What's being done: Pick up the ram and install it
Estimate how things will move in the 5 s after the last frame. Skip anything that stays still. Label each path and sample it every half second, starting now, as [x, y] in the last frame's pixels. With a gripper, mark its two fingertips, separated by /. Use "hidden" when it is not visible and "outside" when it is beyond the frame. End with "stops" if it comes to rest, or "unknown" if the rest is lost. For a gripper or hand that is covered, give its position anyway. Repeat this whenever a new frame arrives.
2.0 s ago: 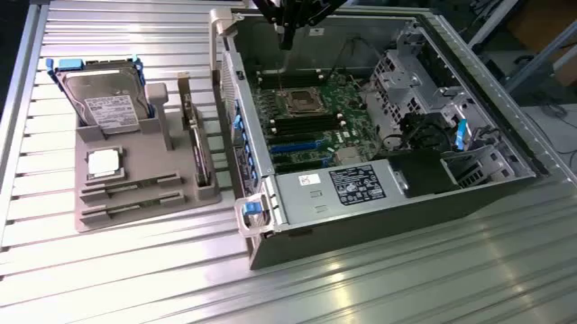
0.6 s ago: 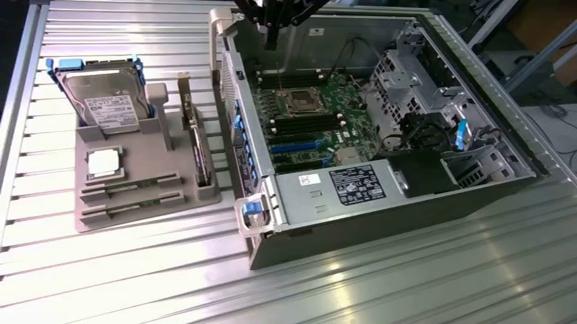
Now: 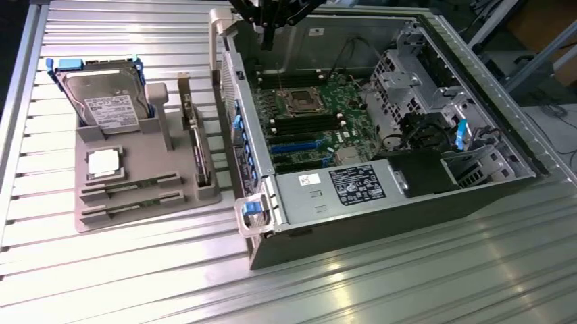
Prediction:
black robot gripper: [263, 50]/[269, 50] [260, 50]/[265, 50] [257, 50]/[262, 50] [254, 50]/[260, 50] [250, 50]/[256, 50] [247, 50]/[253, 50] [244, 50]/[250, 50] [242, 50]/[247, 50] [240, 50]/[245, 50] stops

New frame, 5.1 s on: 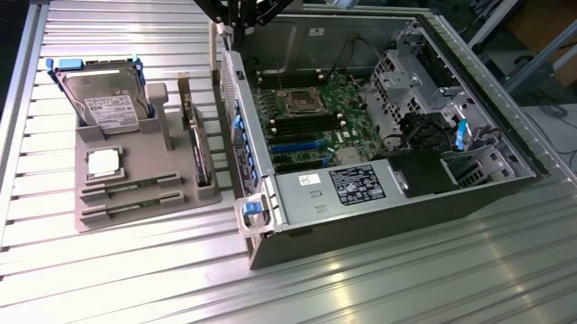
black robot gripper: [235, 50]/[241, 50] [232, 50]/[238, 50] [229, 50]/[235, 50] [227, 50]/[232, 50] [224, 50]/[230, 50] [222, 50]/[228, 50] [220, 50]/[225, 50] [216, 50]/[222, 50] [212, 51]/[218, 51] [209, 51]/[214, 51] [205, 51]/[210, 51]

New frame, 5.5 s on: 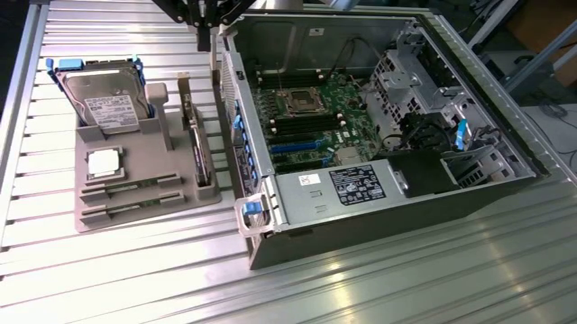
black robot gripper: [201, 51]/[206, 51] [197, 51]/[203, 51] [194, 51]/[199, 51] [192, 51]/[198, 51] [190, 51]/[195, 51] [186, 51]/[191, 51] [182, 51]/[188, 51] [179, 52]/[185, 52] [176, 52]/[182, 52] [173, 52]/[178, 52] [168, 52]/[173, 52]

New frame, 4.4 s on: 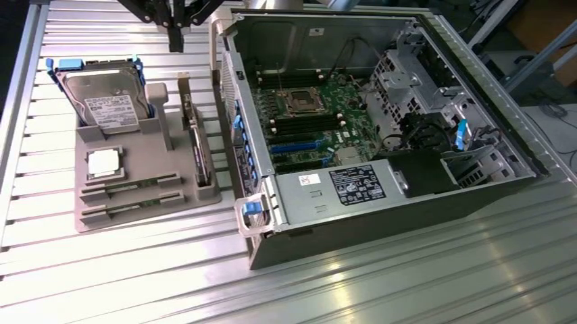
black robot gripper: [174, 52]/[179, 52] [169, 52]/[174, 52] [163, 52]/[169, 52] [158, 52]/[164, 52] [153, 52]/[158, 52] [147, 53]/[153, 53] [141, 53]/[148, 53] [136, 53]/[142, 53] [133, 53]/[139, 53] stops

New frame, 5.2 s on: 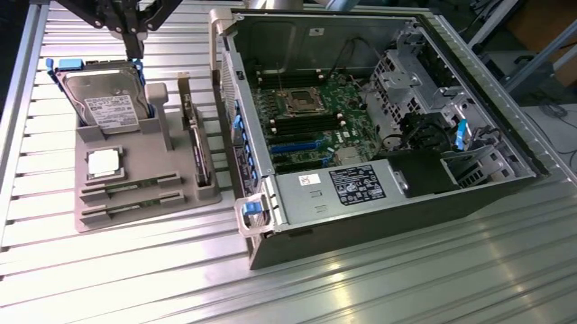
black robot gripper: [133, 59]/[139, 59] [133, 63]/[139, 63] [133, 68]/[139, 68] [133, 72]/[139, 72] [133, 75]/[139, 75] [133, 78]/[139, 77] [133, 81]/[139, 80] [133, 84]/[139, 83] [133, 87]/[139, 86] [133, 89]/[139, 88] [133, 92]/[139, 92]

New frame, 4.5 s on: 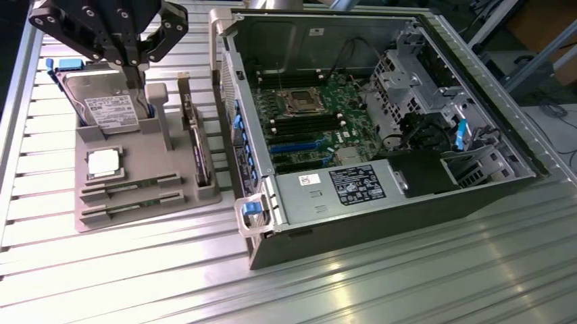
black robot gripper: [133, 89]/[139, 88] [133, 92]/[139, 92] [133, 96]/[139, 95] [133, 100]/[140, 100] [133, 106]/[140, 105] [133, 113]/[141, 112] stops

